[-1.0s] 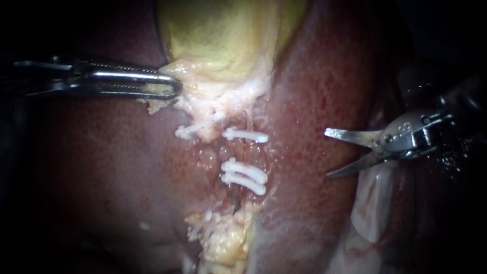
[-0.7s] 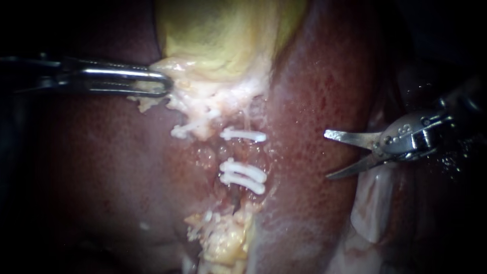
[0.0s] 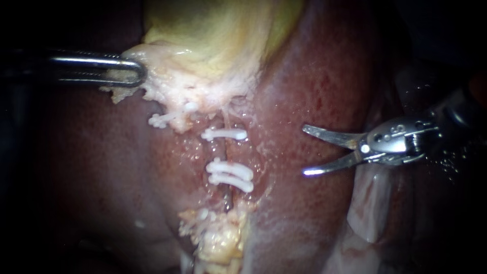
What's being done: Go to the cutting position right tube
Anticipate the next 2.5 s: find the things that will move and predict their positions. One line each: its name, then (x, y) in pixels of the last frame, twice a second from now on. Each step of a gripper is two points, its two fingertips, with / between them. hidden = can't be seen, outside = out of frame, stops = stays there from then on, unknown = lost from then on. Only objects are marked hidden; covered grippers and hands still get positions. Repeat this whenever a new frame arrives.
right gripper: (303, 127)/(303, 173) (275, 122)/(276, 159) (249, 134)/(253, 170) (237, 141)/(238, 174) (208, 150)/(213, 183) (180, 158)/(188, 193)

